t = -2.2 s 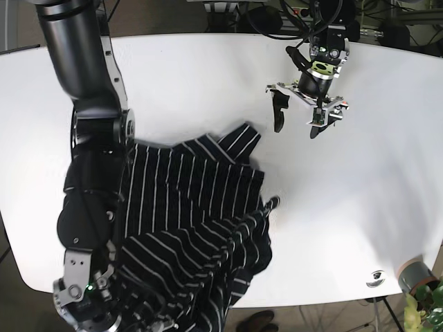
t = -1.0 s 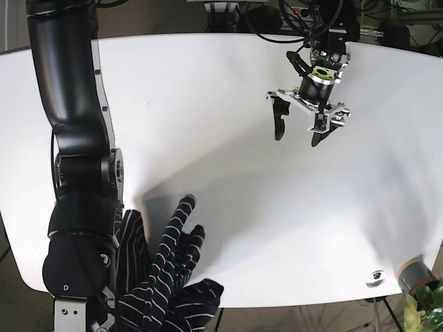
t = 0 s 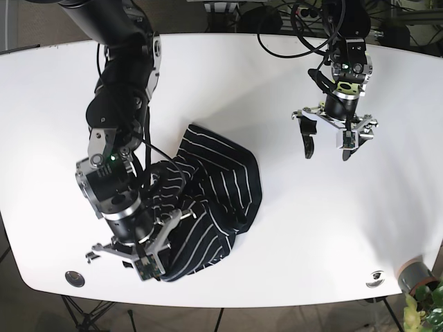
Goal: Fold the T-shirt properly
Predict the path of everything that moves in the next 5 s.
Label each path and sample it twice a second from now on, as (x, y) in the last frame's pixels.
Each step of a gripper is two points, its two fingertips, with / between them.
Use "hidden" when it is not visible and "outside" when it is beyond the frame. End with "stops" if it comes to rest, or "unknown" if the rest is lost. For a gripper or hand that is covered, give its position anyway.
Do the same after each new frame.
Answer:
dark T-shirt with white stripes: (199, 204) (195, 198) (190, 195) (187, 192) (184, 190) (184, 190) (184, 190) (184, 190) (187, 190) (183, 219) (176, 256)
robot's left gripper: (345, 156)/(313, 154) (348, 155)/(316, 153) (351, 155)/(318, 154) (350, 151)/(318, 150) (350, 151)/(318, 150) (349, 150)/(317, 149) (349, 150)/(317, 149) (349, 151)/(317, 150) (349, 151)/(317, 150) (350, 150)/(317, 149) (375, 165)/(343, 167)
robot's right gripper: (160, 277)/(157, 278) (163, 187)/(161, 188) (139, 140)/(133, 141) (186, 156)/(148, 167) (220, 175)/(186, 194) (224, 186)/(195, 210) (205, 195)/(178, 212) (192, 201)/(189, 202) (199, 219)/(197, 221) (171, 328)/(168, 329) outside

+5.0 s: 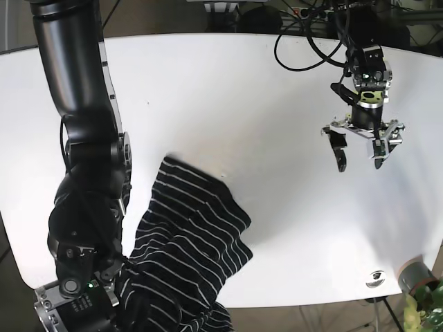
dark T-shirt with white stripes: (176, 256) (162, 266) (162, 261) (164, 259) (166, 260) (171, 260) (181, 264) (193, 270) (204, 275) (223, 228) (241, 181)
robot's left gripper: (375, 165)/(343, 167) (316, 185)/(274, 173) (268, 207)/(231, 191) (228, 224)/(194, 205) (217, 209)/(187, 189) (218, 205)/(216, 204) (299, 231)/(297, 231) (382, 279)/(380, 279) (401, 258)/(399, 258) (393, 202)/(391, 201) (392, 157)/(390, 157)
robot's right gripper: outside outside outside outside outside outside outside outside (72, 330)/(69, 330) (83, 220)/(80, 220) (91, 157)/(89, 156)

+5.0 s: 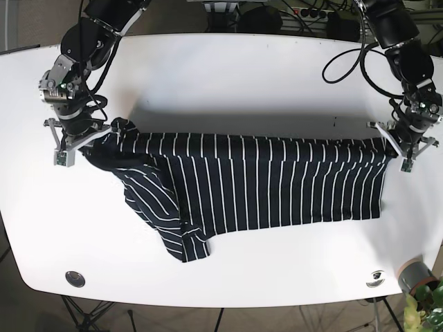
dark T-shirt with white stripes: (241, 181) (242, 164) (242, 147) (242, 146) (242, 145) stops
robot's left gripper: (392, 157)/(390, 157) (390, 118)/(389, 117) (402, 122)/(380, 116) (407, 135)/(383, 129) (404, 137)/(380, 131) (404, 142)/(380, 136) (402, 135)/(378, 130) (402, 135)/(379, 130) (404, 143)/(380, 138) (407, 163)/(382, 161) (407, 181)/(379, 186)
robot's right gripper: (91, 157)/(89, 156) (96, 113)/(94, 113) (107, 121)/(82, 115) (122, 128)/(97, 127) (153, 111)/(127, 115) (176, 144)/(149, 160) (182, 136)/(157, 151) (141, 151)/(127, 156) (147, 148)/(134, 152) (137, 161)/(135, 162) (135, 166)/(133, 166)

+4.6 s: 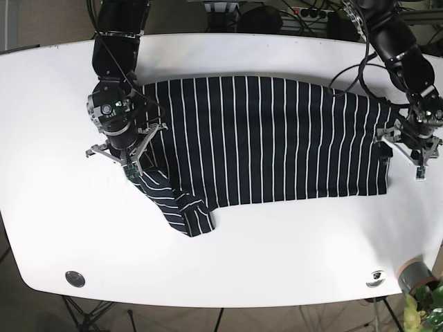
dark T-shirt with white stripes: (245, 144) (245, 144) (245, 144) (244, 144) (248, 143) (252, 166) (254, 203) (248, 227) (240, 247) (234, 255) (231, 218)
robot's left gripper: (411, 166)/(384, 166) (402, 178)/(374, 183) (388, 174)/(362, 178) (362, 178)/(348, 178) (358, 170)/(357, 170) (378, 197)/(378, 197) (394, 269)/(394, 268) outside outside (399, 256)/(399, 255) (392, 172)/(391, 172)
robot's right gripper: (136, 164)/(134, 165) (136, 166)/(134, 166) (136, 167)/(134, 167) (133, 169)/(132, 169) (132, 175)/(130, 175) (108, 193)/(106, 193) (84, 261)/(82, 261) outside outside (46, 254)/(44, 254) (67, 156)/(65, 156)

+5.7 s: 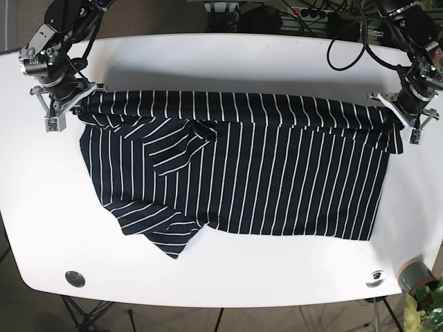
dark T-shirt with white stripes: (228, 165) (231, 159) (232, 155) stops
robot's left gripper: (389, 134)/(388, 134) (391, 128)/(389, 127) (417, 143)/(393, 139) (408, 131)/(383, 127) (389, 129)/(367, 124) (389, 122)/(368, 118) stops
robot's right gripper: (82, 112)/(80, 112) (86, 97)/(82, 97) (98, 95)/(69, 95) (130, 108)/(101, 113) (141, 142)/(113, 144) (150, 124)/(122, 126) (147, 125)/(142, 126) (126, 135)/(125, 135) (130, 143)/(119, 144) (162, 162)/(139, 163) (169, 171)/(148, 169)

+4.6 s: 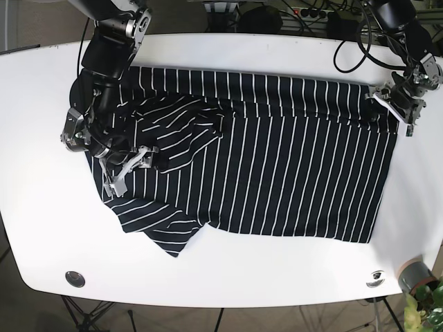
dark T-shirt with white stripes: (232, 155) (232, 155) (232, 155) (233, 154) (233, 154) (233, 154) (233, 154) (238, 157) (242, 158) (246, 155) (246, 155)
robot's left gripper: (389, 122)/(369, 120) (390, 122)/(370, 120) (390, 122)/(369, 120) (389, 122)/(369, 120) (390, 122)/(369, 120) (390, 122)/(369, 120) (390, 122)/(369, 120) (392, 120)/(372, 117) (394, 119)/(374, 116) (409, 127)/(389, 127) (424, 145)/(396, 141)
robot's right gripper: (164, 165)/(142, 165) (169, 171)/(149, 169) (180, 172)/(160, 170) (185, 165)/(173, 164) (182, 161)/(171, 161) (178, 155)/(165, 155) (162, 163)/(160, 163) (158, 191)/(157, 191) (160, 203)/(152, 203) (154, 185)/(125, 187) (143, 132)/(110, 139)

